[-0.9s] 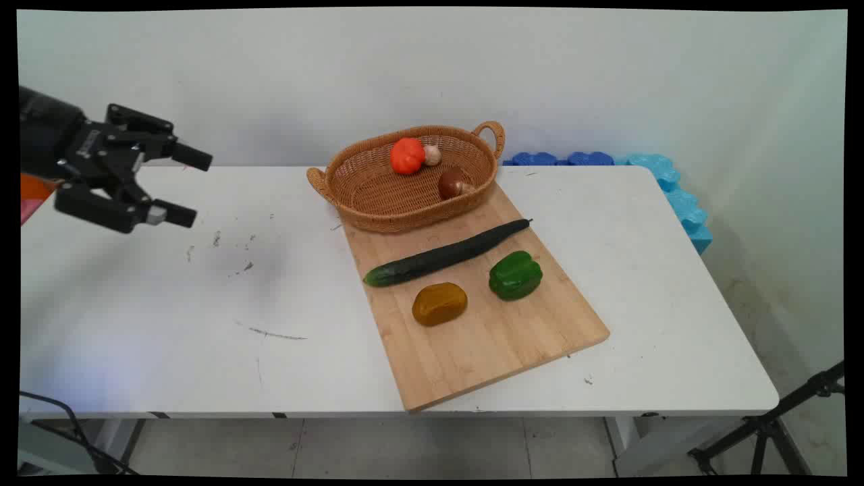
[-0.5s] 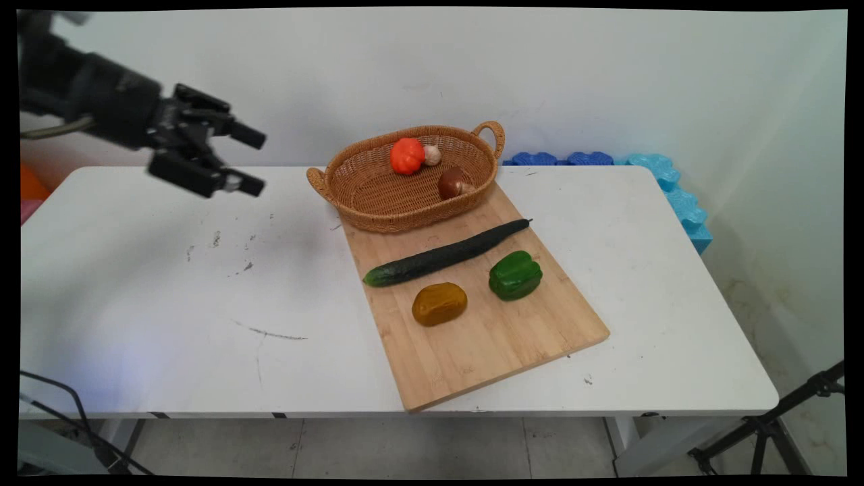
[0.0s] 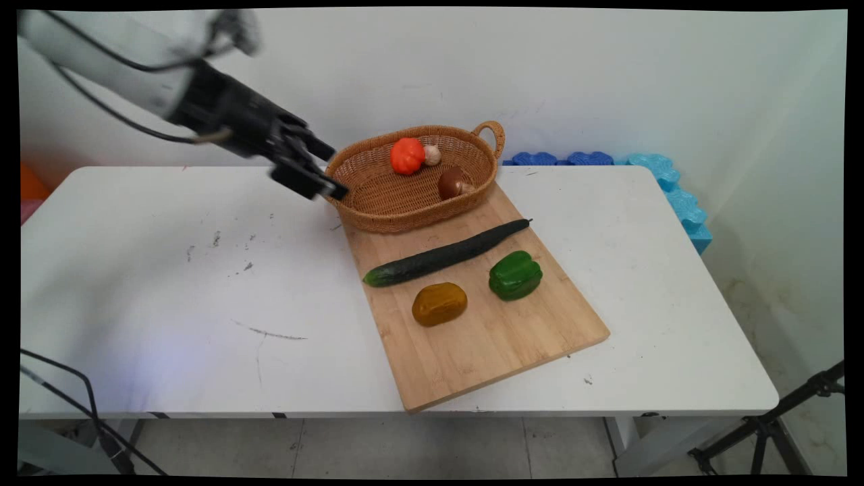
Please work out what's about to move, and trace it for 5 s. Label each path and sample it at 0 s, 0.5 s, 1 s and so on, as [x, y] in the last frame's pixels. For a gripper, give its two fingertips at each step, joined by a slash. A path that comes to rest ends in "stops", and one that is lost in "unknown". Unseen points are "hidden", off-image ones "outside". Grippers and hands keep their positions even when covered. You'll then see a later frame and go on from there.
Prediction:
long green cucumber: [445, 255] [445, 255] [445, 255] [445, 255] [445, 257] [446, 249] [440, 223] [408, 181] [377, 157] [370, 171] [378, 180]
black robot gripper: [333, 155]/[346, 193] [384, 193]/[402, 225] [415, 219]/[433, 246] [436, 237]/[453, 262] [446, 247]/[457, 267] [446, 240]/[455, 258] [437, 212]/[446, 229] [410, 170]/[417, 184] [385, 144]/[390, 157] [387, 157]/[391, 171] [393, 166]/[397, 182]

